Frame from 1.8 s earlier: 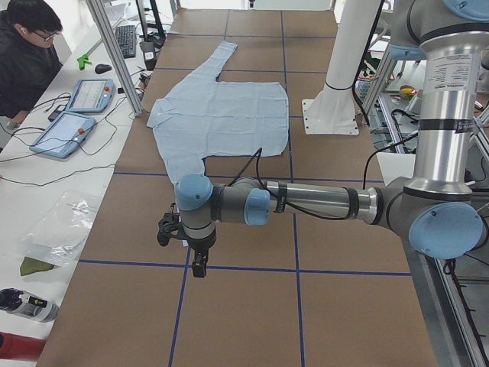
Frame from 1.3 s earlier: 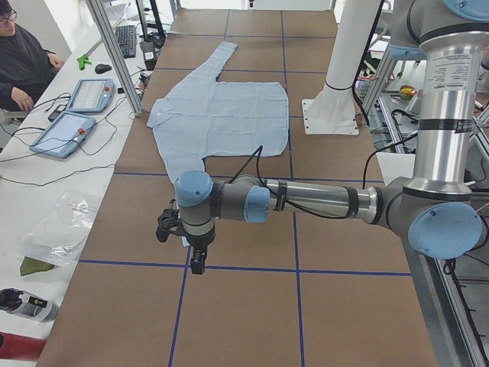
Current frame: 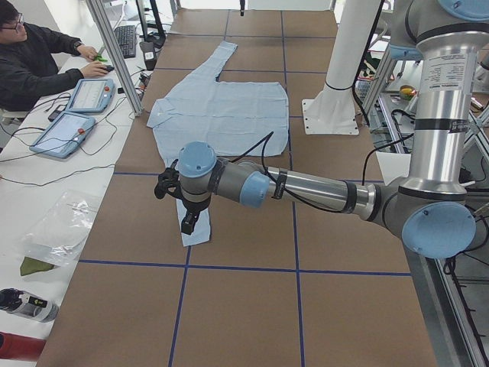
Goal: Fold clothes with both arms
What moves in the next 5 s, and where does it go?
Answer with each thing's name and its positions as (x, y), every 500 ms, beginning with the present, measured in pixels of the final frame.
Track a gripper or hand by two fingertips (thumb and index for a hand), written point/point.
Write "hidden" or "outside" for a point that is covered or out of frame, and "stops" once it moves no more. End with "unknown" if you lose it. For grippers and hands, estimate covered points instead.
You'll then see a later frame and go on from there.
hand on the left: (102, 65)/(108, 70) (90, 63)/(96, 69) (81, 61)/(86, 67) (77, 59)/(81, 64) stops
hand on the right: (92, 58)/(98, 57) (86, 64)/(90, 66) (80, 70)/(83, 75) stops
robot's left gripper: (191, 230)/(202, 205) (188, 226)/(200, 202) (188, 226)/(199, 202) (187, 225)/(199, 201) (186, 224)/(198, 200) (186, 224)/(198, 200) (185, 223)/(198, 199) (184, 223)/(196, 199) stops
robot's right gripper: (243, 15)/(243, 11) (237, 27)/(237, 23) (234, 38)/(235, 32) (235, 44)/(235, 38) (235, 47)/(235, 41) stops

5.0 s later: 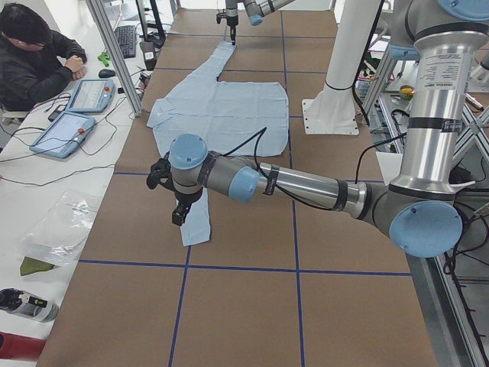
robot's left gripper: (182, 220)/(195, 197) (182, 220)/(195, 197) (182, 220)/(194, 197) (182, 220)/(194, 196) (182, 220)/(194, 196) (182, 220)/(194, 196) (182, 220)/(194, 196) (182, 220)/(194, 197) (183, 223)/(196, 199) (186, 229)/(197, 204) (187, 232)/(198, 208)
robot's right gripper: (235, 45)/(235, 43) (235, 45)/(236, 43) (235, 45)/(236, 43) (236, 45)/(236, 43) (236, 45)/(236, 43) (235, 44)/(236, 43) (232, 38)/(232, 38) (224, 29)/(224, 29) (211, 34)/(211, 34) (199, 58)/(199, 58) (202, 85)/(202, 85)

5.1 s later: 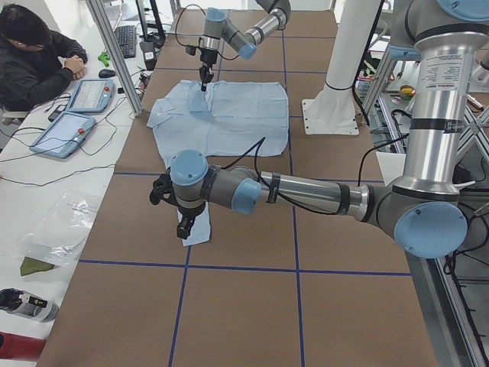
robot's left gripper: (187, 233)/(198, 208) (187, 234)/(198, 209) (184, 236)/(195, 212) (186, 240)/(192, 215) (196, 237)/(198, 215) (201, 242)/(200, 223) (204, 243)/(204, 230) (206, 242)/(206, 230) (206, 243)/(206, 232) stops
robot's right gripper: (204, 90)/(204, 90) (207, 116)/(207, 116) (213, 126)/(208, 118) (214, 112)/(210, 102) (213, 86)/(212, 77) (217, 73)/(217, 64) stops

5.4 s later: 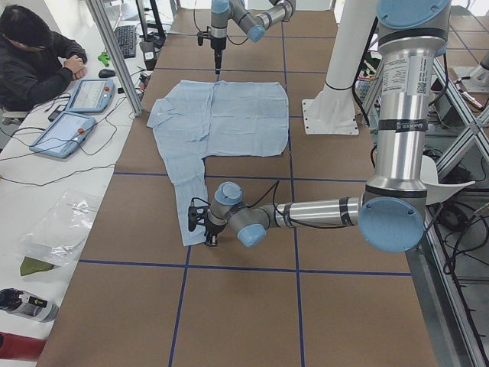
light blue long-sleeved shirt: (212, 131) (212, 132) (212, 132) (212, 130) (213, 128) (214, 126) (216, 123) (217, 120) stops
robot's left gripper: (207, 244)/(207, 236) (207, 242)/(207, 237) (206, 237)/(206, 237) (202, 223)/(202, 223) (191, 192)/(191, 192) (177, 142)/(177, 142) (190, 94)/(190, 94) (199, 67)/(199, 67) (207, 79)/(207, 78) (223, 90)/(222, 87) (228, 93)/(227, 81)
robot's right gripper: (218, 74)/(218, 65) (218, 74)/(218, 65) (218, 74)/(218, 65) (219, 72)/(219, 63) (223, 64)/(224, 56) (226, 55)/(227, 47) (227, 43)/(226, 35) (226, 39)/(226, 31) stops

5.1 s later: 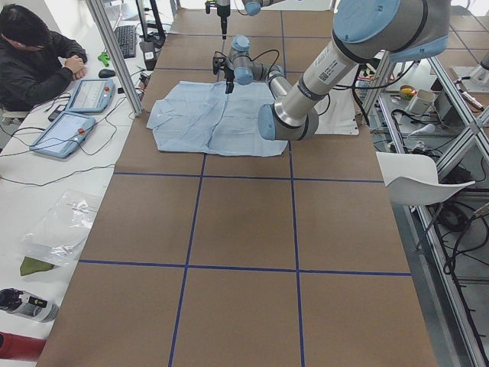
robot's left gripper: (227, 93)/(227, 79) (227, 102)/(227, 87) (230, 119)/(232, 104) (237, 127)/(240, 112) stops
robot's right gripper: (226, 39)/(225, 31) (227, 41)/(227, 34) (239, 56)/(240, 50) (261, 77)/(261, 70) (271, 81)/(271, 74) (274, 83)/(273, 76) (275, 86)/(275, 79) stops

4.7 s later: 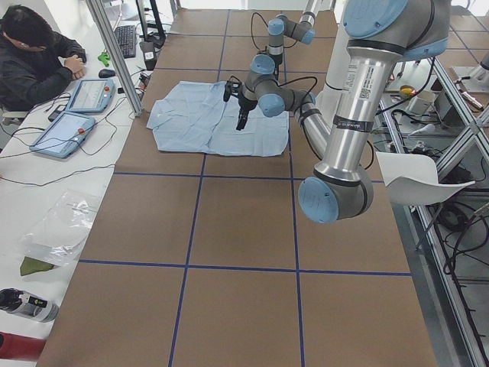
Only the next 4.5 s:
robot's left gripper: (238, 129)/(241, 114) (238, 129)/(241, 113) (238, 130)/(241, 114) (239, 133)/(242, 118) (245, 143)/(246, 127) (266, 151)/(264, 134) (273, 155)/(270, 140) (272, 154)/(270, 141) (274, 155)/(272, 143) (274, 156)/(272, 146)
robot's right gripper: (276, 85)/(276, 82) (277, 85)/(276, 82) (276, 83)/(276, 83) (276, 83)/(276, 83) (275, 81)/(275, 81) (274, 79)/(274, 79) stops

